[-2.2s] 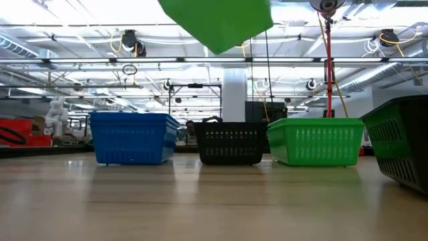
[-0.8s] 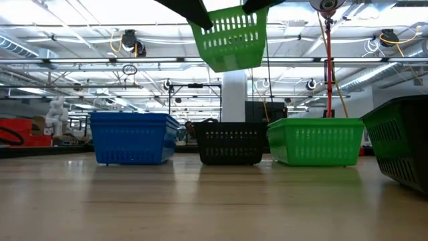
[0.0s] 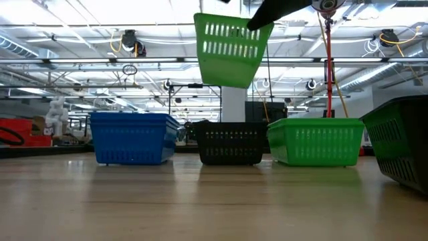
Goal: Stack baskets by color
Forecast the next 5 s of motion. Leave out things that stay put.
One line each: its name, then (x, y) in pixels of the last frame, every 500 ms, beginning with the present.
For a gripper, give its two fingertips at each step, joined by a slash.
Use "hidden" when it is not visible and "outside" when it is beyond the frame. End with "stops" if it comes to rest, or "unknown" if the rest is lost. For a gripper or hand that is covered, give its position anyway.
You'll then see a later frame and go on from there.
green plastic basket: (233, 49) (264, 53) (295, 57) (309, 79) (314, 101) (315, 114) (316, 123) (318, 130) (318, 135) stops
robot's left gripper: (231, 0)/(231, 0) outside outside outside outside outside outside outside outside outside (339, 1)/(334, 3)
robot's right gripper: (249, 30)/(249, 30) (272, 33)/(272, 33) (318, 27)/(318, 27) (335, 62)/(334, 62) (338, 85)/(338, 84) (336, 91)/(335, 90) (338, 107)/(336, 106) (340, 105)/(337, 100) (342, 99)/(333, 89) (363, 40)/(347, 48) (395, 10)/(370, 24)

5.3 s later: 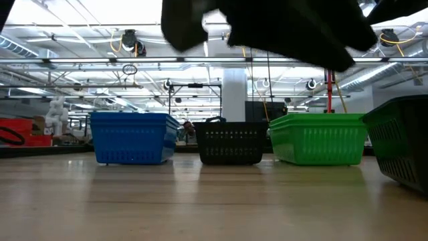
black plastic basket: (409, 143) (409, 143) (410, 141) (401, 137) (382, 74) (328, 48) (264, 32) (242, 39) (233, 55) (227, 73) (221, 90)
robot's left gripper: (374, 44)/(353, 68) (395, 87)/(360, 122) (395, 107)/(367, 131) (408, 121)/(405, 123) (400, 52)/(399, 54) (292, 0)/(291, 1) (237, 7)/(237, 8) (244, 19)/(244, 19) (239, 35)/(239, 34) (226, 66)/(226, 67) (228, 76)/(228, 77)
robot's right gripper: (395, 4)/(369, 19) (389, 5)/(366, 19) (389, 5)/(366, 18) (389, 3)/(366, 17) outside/(356, 7) outside outside outside outside stops

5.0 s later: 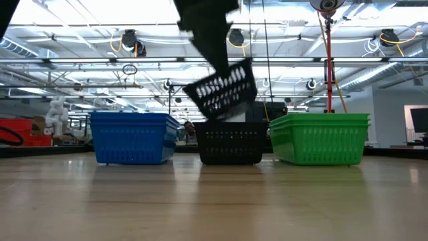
black plastic basket: (221, 90) (222, 109) (221, 139) stops
black plastic basket: (231, 143) (228, 143) (222, 144) stops
robot's left gripper: (228, 76)/(228, 77) (229, 88)/(229, 89) (230, 96)/(234, 99) (232, 74)/(239, 76) (223, 76)/(223, 80) (188, 38)/(188, 38) (155, 38)/(155, 38) (127, 61)/(127, 60) (115, 68)/(115, 68) (115, 68)/(115, 68) (116, 64)/(115, 64)
robot's right gripper: outside outside outside outside outside (321, 2)/(321, 2) (327, 38)/(327, 38) (329, 57)/(329, 57) (333, 62)/(333, 62) (341, 48)/(341, 48) (342, 47)/(342, 47)

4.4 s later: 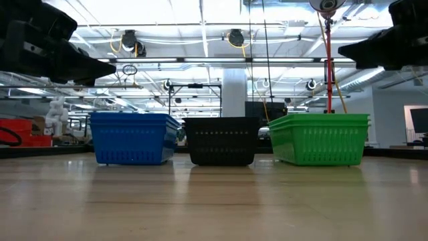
robot's left gripper: (115, 68)/(115, 68) (116, 65)/(115, 64) (116, 65)/(115, 64) (109, 50)/(108, 49) (92, 49)/(91, 49) (94, 50)/(94, 50) (91, 40)/(91, 40) (96, 37)/(96, 37) (91, 38)/(90, 38) stops

